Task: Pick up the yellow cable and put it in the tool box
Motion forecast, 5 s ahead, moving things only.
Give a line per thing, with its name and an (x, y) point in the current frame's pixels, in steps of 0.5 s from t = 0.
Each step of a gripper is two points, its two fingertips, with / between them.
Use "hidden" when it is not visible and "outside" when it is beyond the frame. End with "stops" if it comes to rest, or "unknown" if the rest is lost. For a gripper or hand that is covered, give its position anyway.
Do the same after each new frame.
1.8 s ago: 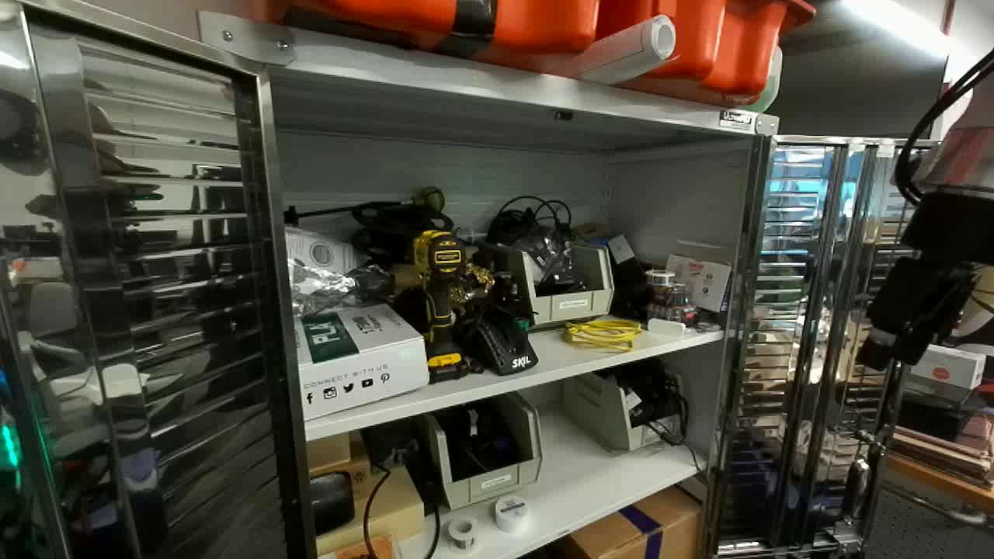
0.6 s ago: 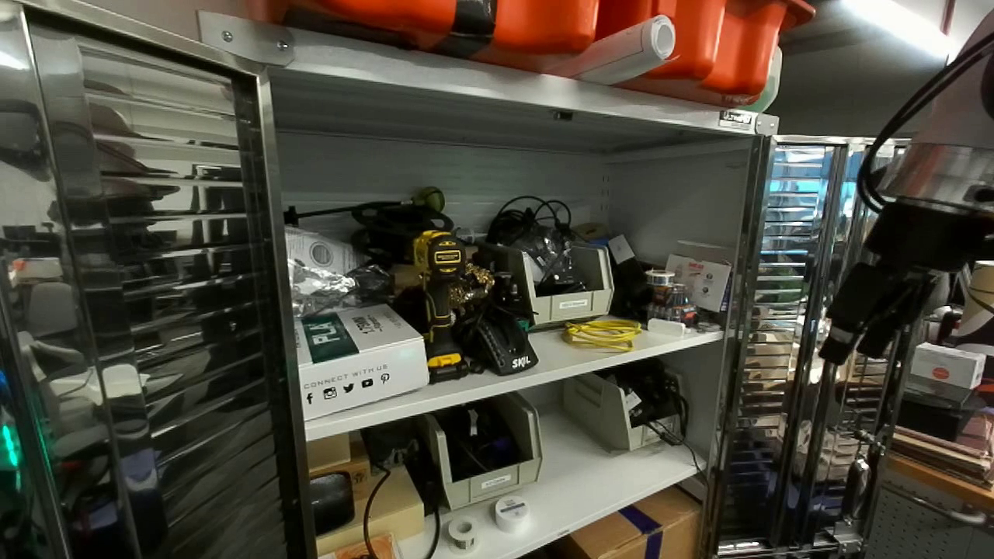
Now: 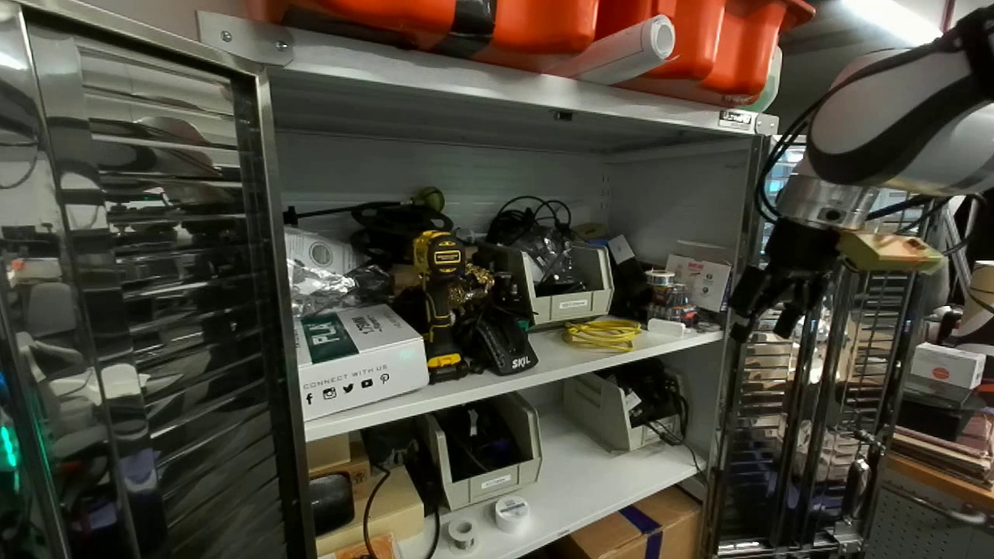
yellow coiled cable: (601, 332) (601, 332) (601, 332) (601, 332) (601, 332) (601, 333) (602, 334) (610, 332) (623, 325) (634, 312) (639, 290)
gripper: (779, 336)/(739, 342) (717, 335)/(674, 337) (686, 330)/(642, 328) (658, 324)/(615, 318) (653, 335)/(611, 328) (643, 339)/(623, 336) (639, 340)/(634, 339) (642, 327)/(637, 327) (656, 319)/(651, 319) (667, 305)/(662, 305) (672, 280)/(667, 280)

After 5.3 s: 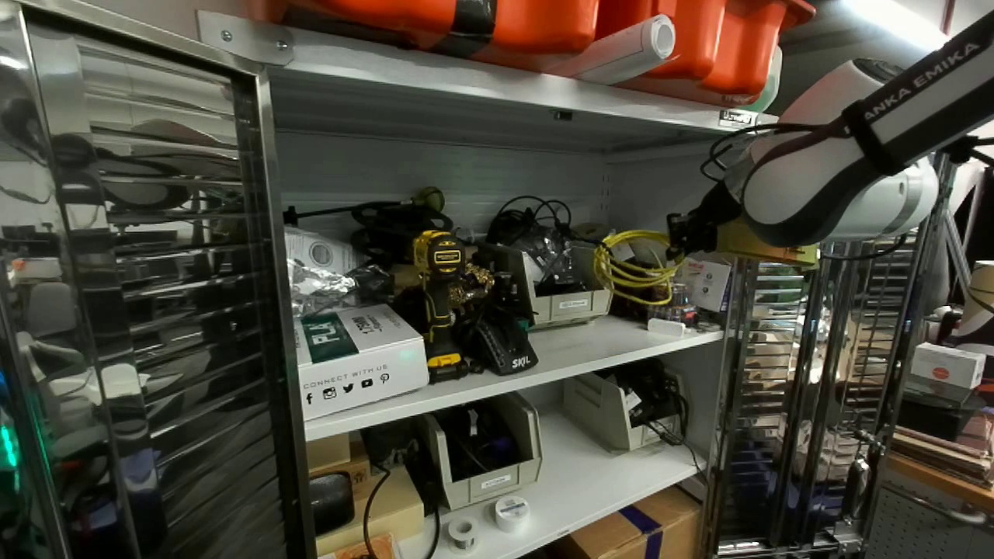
yellow coiled cable: (640, 267) (612, 266) (568, 256) (556, 254) (549, 256) (552, 262) (555, 268) stops
gripper: (673, 258)/(668, 258) (648, 263)/(643, 261) (602, 255)/(598, 253) (583, 241)/(579, 240) (583, 252)/(571, 247) (594, 251)/(561, 240) (604, 256)/(566, 247) (620, 279)/(580, 273) (642, 295)/(599, 294) (729, 286)/(685, 287) (809, 273)/(769, 268)

